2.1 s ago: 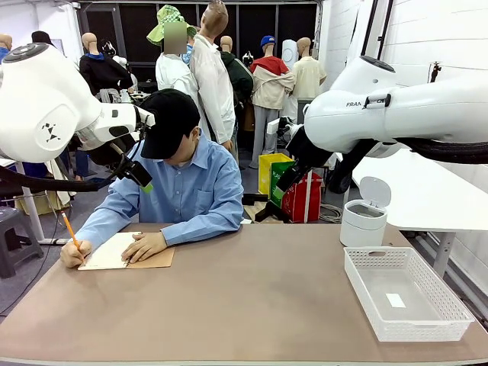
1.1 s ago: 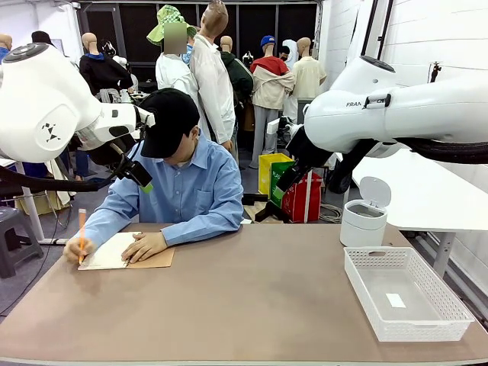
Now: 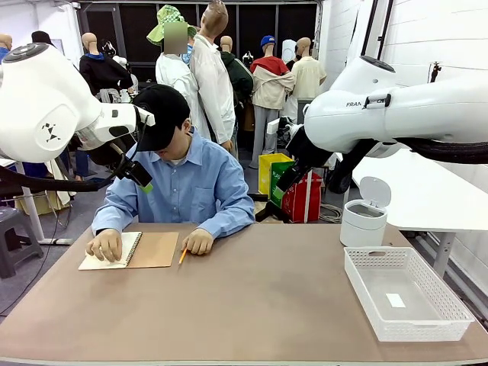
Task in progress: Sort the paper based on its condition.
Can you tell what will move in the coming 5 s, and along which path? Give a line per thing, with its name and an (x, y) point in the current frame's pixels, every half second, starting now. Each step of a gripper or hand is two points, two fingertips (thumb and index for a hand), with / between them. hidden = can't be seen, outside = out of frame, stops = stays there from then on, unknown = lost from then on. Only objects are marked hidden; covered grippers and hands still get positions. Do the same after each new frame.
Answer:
white sheet of notebook paper: (110, 251) (110, 250) (110, 250) (111, 249) (112, 247) (115, 246) (132, 230) (153, 209) (150, 206) (148, 211) (152, 207)
hand on the left: (90, 251)/(101, 260) (91, 255)/(101, 264) (92, 260)/(101, 268) (94, 258)/(105, 263) (103, 251)/(115, 264) (115, 244)/(122, 258) (141, 224)/(145, 234) (160, 196)/(167, 203) (147, 194)/(150, 200) (140, 202)/(141, 207) (138, 197)/(140, 202)
hand on the right: (182, 248)/(188, 250) (180, 249)/(188, 251) (178, 250)/(188, 252) (178, 250)/(188, 252) (143, 246)/(135, 265) (142, 249)/(131, 265) (140, 249)/(130, 265) (140, 249)/(130, 265) (141, 242)/(132, 258) (152, 222)/(147, 235) (167, 208)/(165, 217)

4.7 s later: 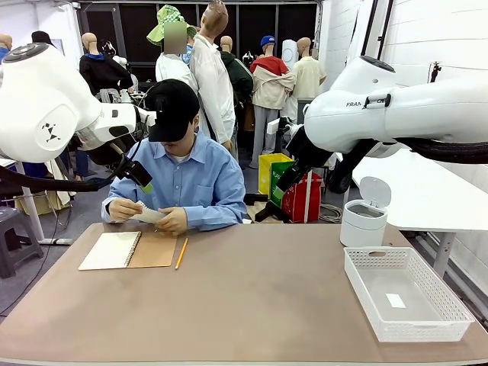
white sheet of notebook paper: (149, 215) (154, 201) (177, 207) (200, 213) (217, 217) (233, 220) (246, 222) (248, 223) (249, 224) (251, 226) (252, 227)
hand on the left: (140, 207)/(141, 212) (136, 190)/(139, 196) (136, 208)/(138, 215) (136, 226)/(137, 233) (138, 230)/(139, 239) (140, 232)/(141, 241) (143, 233)/(142, 244) stops
hand on the right: (159, 210)/(156, 223) (172, 207)/(171, 213) (193, 210)/(189, 217) (215, 213)/(208, 221) (226, 215)/(218, 224) (233, 218)/(227, 227) (240, 220)/(233, 230) (241, 221)/(234, 231) (244, 223)/(236, 233) (245, 224)/(238, 235) (247, 225)/(240, 236)
robot's right gripper: (295, 183)/(277, 196) (295, 183)/(277, 196) (295, 183)/(277, 196) (295, 183)/(277, 196) (301, 193)/(278, 199) (304, 218)/(279, 209) (302, 226)/(277, 215) (302, 229)/(278, 213) (296, 239)/(280, 212) (284, 243)/(276, 212) (282, 250)/(275, 219)

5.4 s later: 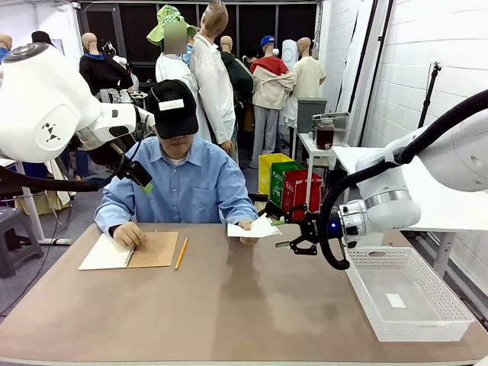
white sheet of notebook paper: (254, 228) (256, 229) (256, 231) (264, 230) (278, 226) (322, 227) (363, 233) (375, 259) (384, 284) (390, 290) (393, 291)
hand on the left: (143, 235)/(140, 246) (143, 235)/(140, 246) (143, 235)/(140, 246) (143, 235)/(140, 245) (143, 234)/(140, 245) (143, 233)/(140, 243) (149, 227)/(145, 235) (153, 222)/(149, 229) (172, 213)/(168, 220) outside outside
hand on the right: (248, 226)/(241, 238) (250, 228)/(242, 239) (252, 228)/(244, 239) (250, 232)/(242, 242) (246, 238)/(239, 247) (206, 211)/(199, 220) (182, 212)/(177, 218) outside outside outside outside
robot's right gripper: (276, 246)/(271, 225) (277, 237)/(275, 226) (280, 230)/(280, 230) (279, 229)/(278, 228) (297, 210)/(297, 210) (335, 208)/(335, 207) (372, 215)/(372, 215) (383, 235)/(383, 235) (388, 263)/(388, 262) (397, 277)/(397, 277) (408, 281)/(408, 281)

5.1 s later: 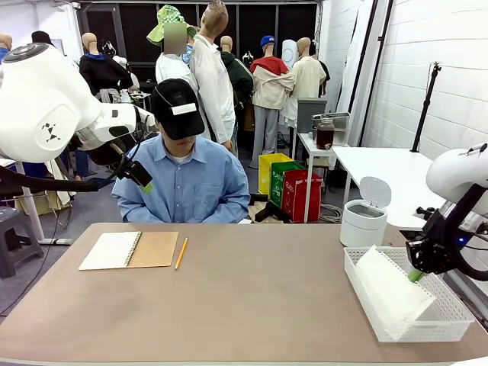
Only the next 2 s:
robot's right gripper: (412, 281)/(412, 281) (418, 283)/(418, 282) (422, 290)/(417, 288) (438, 287)/(412, 277) (446, 279)/(408, 264)

